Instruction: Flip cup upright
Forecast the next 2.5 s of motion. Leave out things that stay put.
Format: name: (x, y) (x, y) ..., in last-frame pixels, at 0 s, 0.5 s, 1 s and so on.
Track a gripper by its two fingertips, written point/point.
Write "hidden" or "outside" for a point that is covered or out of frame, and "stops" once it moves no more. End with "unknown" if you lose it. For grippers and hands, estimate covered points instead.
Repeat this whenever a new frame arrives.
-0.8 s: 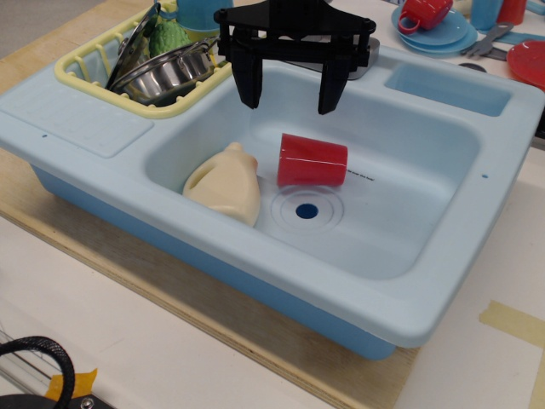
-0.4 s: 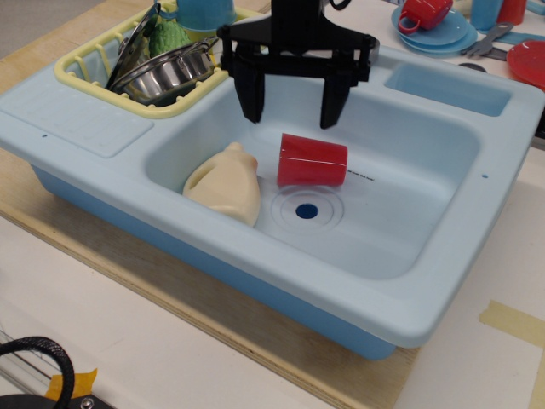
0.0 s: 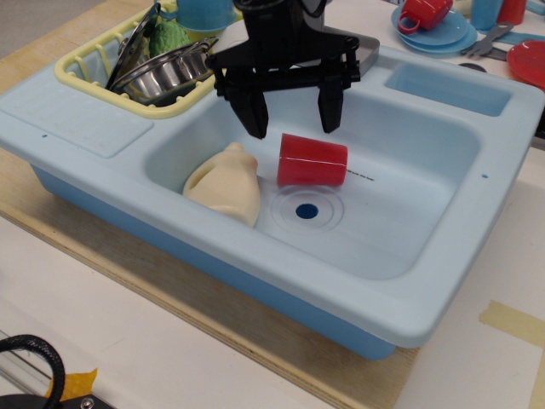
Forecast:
red plastic cup: (312, 162) (312, 162) (312, 162) (314, 162) (326, 155) (338, 138)
black robot gripper: (260, 138)/(329, 132) (262, 156)/(326, 142) (269, 167)/(329, 148) (286, 170)/(340, 151) (312, 162)/(348, 157) (341, 141)/(362, 147)

